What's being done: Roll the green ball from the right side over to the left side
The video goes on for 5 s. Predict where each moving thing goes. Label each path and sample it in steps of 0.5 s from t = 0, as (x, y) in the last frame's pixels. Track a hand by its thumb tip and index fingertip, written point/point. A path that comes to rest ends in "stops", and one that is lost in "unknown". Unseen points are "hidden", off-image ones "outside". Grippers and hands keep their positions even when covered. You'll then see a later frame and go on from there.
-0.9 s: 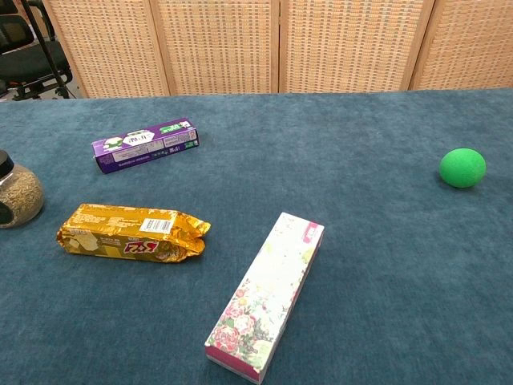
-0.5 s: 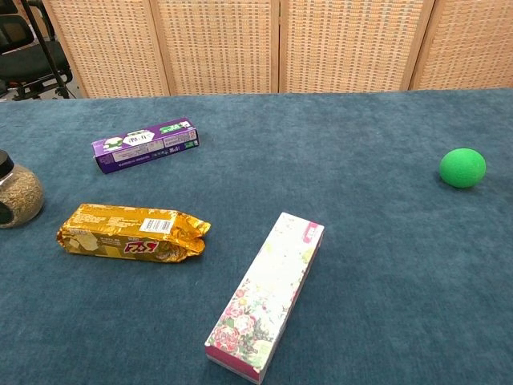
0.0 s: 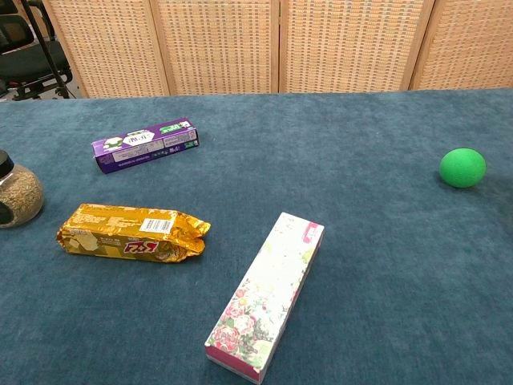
green ball: (463, 168) (463, 168) (463, 168) (424, 156) (327, 152) (272, 170) (264, 175) (265, 174) (262, 181) stops
left robot hand: outside outside outside outside outside outside outside outside (86, 128)/(140, 26) (206, 182)/(258, 106) (237, 203)/(273, 149)
right robot hand: outside (499, 172)/(463, 114) (465, 186)/(446, 152) (423, 175)/(410, 139) (328, 173)/(314, 135) (273, 197)/(252, 145) (281, 173)/(246, 92) outside outside outside outside

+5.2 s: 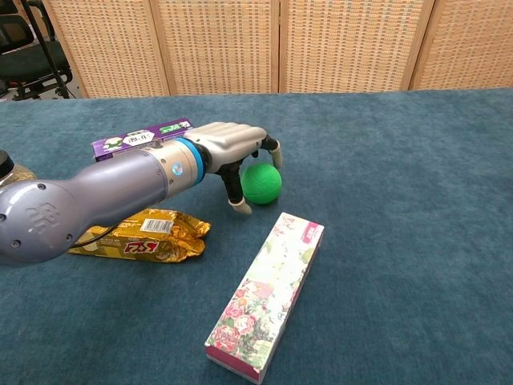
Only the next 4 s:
green ball: (261, 183) (249, 177) (131, 153) (82, 177) (65, 188) (57, 188) (58, 190) (56, 189) (54, 188)
grain jar with black lid: (14, 191) (14, 191) (14, 191) (14, 191) (13, 191) (4, 192) stops
left robot hand: (249, 212)/(278, 167) (249, 202)/(269, 168) (133, 177)/(154, 143) (84, 201)/(106, 167) (65, 213)/(90, 178) (56, 213)/(82, 179) (56, 212)/(85, 174) (52, 204)/(87, 150) (47, 197)/(86, 131)

